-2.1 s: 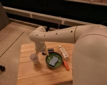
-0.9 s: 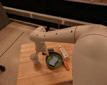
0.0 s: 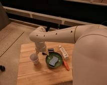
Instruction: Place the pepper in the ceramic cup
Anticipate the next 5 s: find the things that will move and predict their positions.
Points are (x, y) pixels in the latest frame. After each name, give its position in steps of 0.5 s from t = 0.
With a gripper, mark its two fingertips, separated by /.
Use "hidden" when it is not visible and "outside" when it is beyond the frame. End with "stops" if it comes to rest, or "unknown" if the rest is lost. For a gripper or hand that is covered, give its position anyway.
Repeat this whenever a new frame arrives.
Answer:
robot's right gripper: (37, 56)/(48, 55) (46, 52)/(56, 50) (50, 52)/(60, 49) (53, 55)/(63, 54) (61, 62)/(73, 62) (62, 60)/(73, 63) (61, 58)/(70, 59) (64, 61)/(74, 62) (68, 63)/(78, 63) (65, 61)/(75, 61) (66, 63)/(75, 64)

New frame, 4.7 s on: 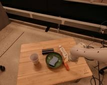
orange pepper: (66, 65) (66, 65) (66, 65) (66, 65) (67, 65) (67, 62) (63, 56) (53, 53) (50, 53) (47, 53) (40, 54)
robot's right gripper: (65, 62)/(75, 62) (66, 63)/(75, 63) (63, 65)/(72, 64) (64, 65)/(70, 65) (66, 64)/(67, 64) (67, 61)/(67, 61) (63, 53)/(64, 53) (51, 52)/(52, 52) (49, 52)/(49, 52) (46, 51)/(47, 51) (38, 50)/(39, 49)

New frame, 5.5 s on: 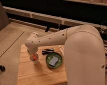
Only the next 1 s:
robot's right gripper: (32, 55)/(33, 55) (30, 56)/(30, 55) (29, 58)/(33, 55)

